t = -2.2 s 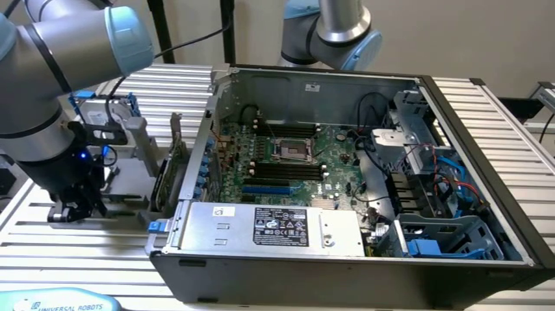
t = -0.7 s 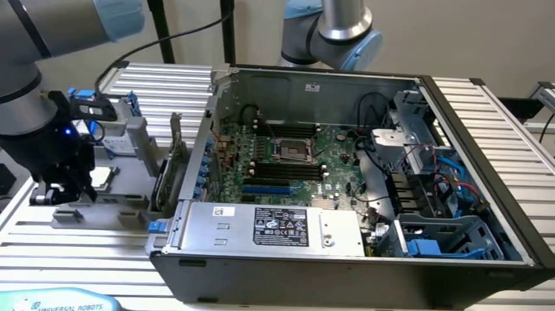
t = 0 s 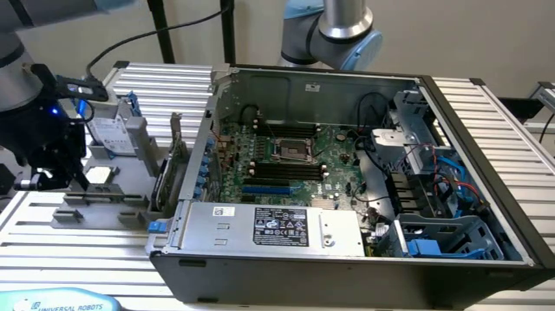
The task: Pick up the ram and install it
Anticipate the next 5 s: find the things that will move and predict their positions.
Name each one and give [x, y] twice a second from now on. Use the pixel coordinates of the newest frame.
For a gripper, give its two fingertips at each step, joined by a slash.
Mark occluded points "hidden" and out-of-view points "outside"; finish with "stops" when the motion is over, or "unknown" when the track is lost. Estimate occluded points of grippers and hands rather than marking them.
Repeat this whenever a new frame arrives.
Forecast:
green RAM stick: [75, 187] [69, 178] [65, 169] [64, 159] [64, 149] [72, 140] [84, 132] [100, 126] [116, 123] [134, 122] [151, 122]
black robot gripper: [63, 187]/[67, 181] [57, 177]/[60, 172] [52, 166]/[55, 161] [50, 155]/[54, 150] [52, 144]/[56, 139] [61, 135]/[65, 130] [74, 126]/[77, 121] [92, 120]/[95, 115] [111, 117]/[113, 112] [130, 116]/[133, 112] [150, 115]/[152, 111]

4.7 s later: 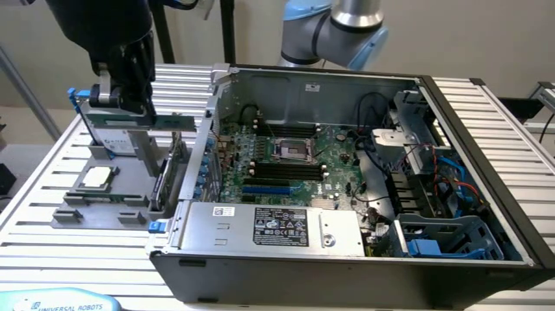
green RAM stick: [140, 122] [158, 122] [178, 122] [197, 123] [213, 123] [229, 122] [244, 121] [256, 118] [265, 116] [273, 113] [280, 111]
black robot gripper: [138, 116]/[140, 111] [158, 115]/[160, 111] [178, 115]/[179, 111] [197, 116]/[199, 111] [215, 116]/[216, 111] [233, 115]/[234, 111] [251, 114]/[251, 110] [264, 112]/[264, 108] [275, 110]/[275, 106] [284, 108]/[284, 104] [291, 106]/[291, 102]

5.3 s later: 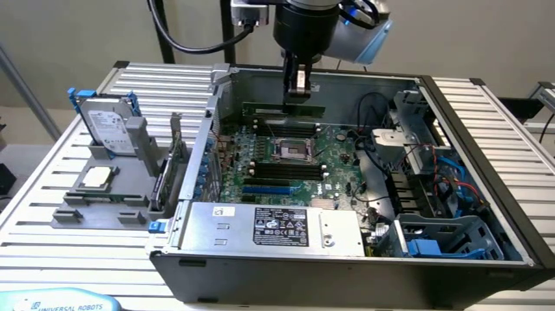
green RAM stick: [284, 111] [288, 112] [292, 113] [293, 115] [293, 115] [293, 116] [293, 119] [293, 122] [292, 124] [292, 128] [291, 132]
black robot gripper: [295, 105]/[295, 101] [299, 107]/[299, 102] [303, 108]/[303, 104] [304, 110]/[304, 105] [304, 110]/[304, 105] [304, 111]/[304, 107] [304, 114]/[304, 109] [304, 116]/[304, 112] [304, 119]/[304, 115] [304, 123]/[304, 118] [303, 127]/[303, 123]

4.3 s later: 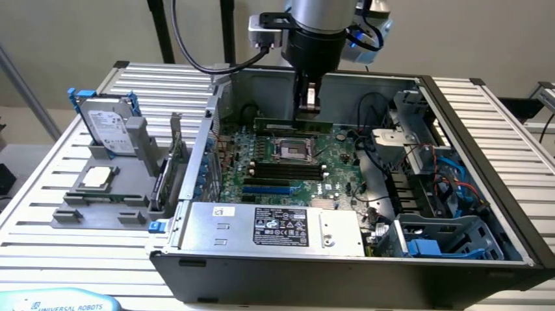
green RAM stick: [292, 126] [292, 130] [291, 134] [290, 138] [289, 143] [289, 147] [289, 150] [289, 154] [289, 158] [289, 161] [289, 164]
black robot gripper: [304, 121]/[304, 117] [303, 125]/[303, 121] [302, 130]/[302, 125] [301, 134]/[301, 130] [301, 138]/[301, 134] [300, 143]/[300, 138] [299, 147]/[299, 143] [299, 151]/[299, 146] [299, 154]/[299, 150] [299, 158]/[299, 153] [299, 160]/[299, 156]

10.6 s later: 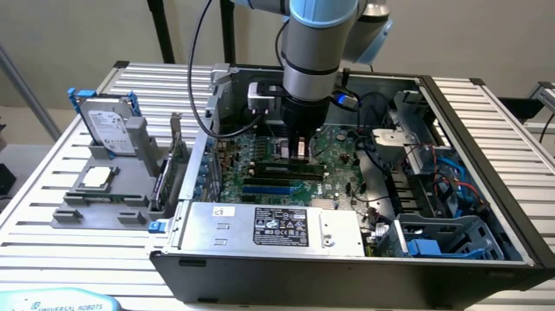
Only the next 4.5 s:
black robot gripper: [298, 165]/[298, 161] [298, 165]/[298, 161] [298, 165]/[298, 161] [298, 166]/[298, 162] [298, 164]/[298, 159] [298, 163]/[298, 156] [298, 162]/[298, 153] stops

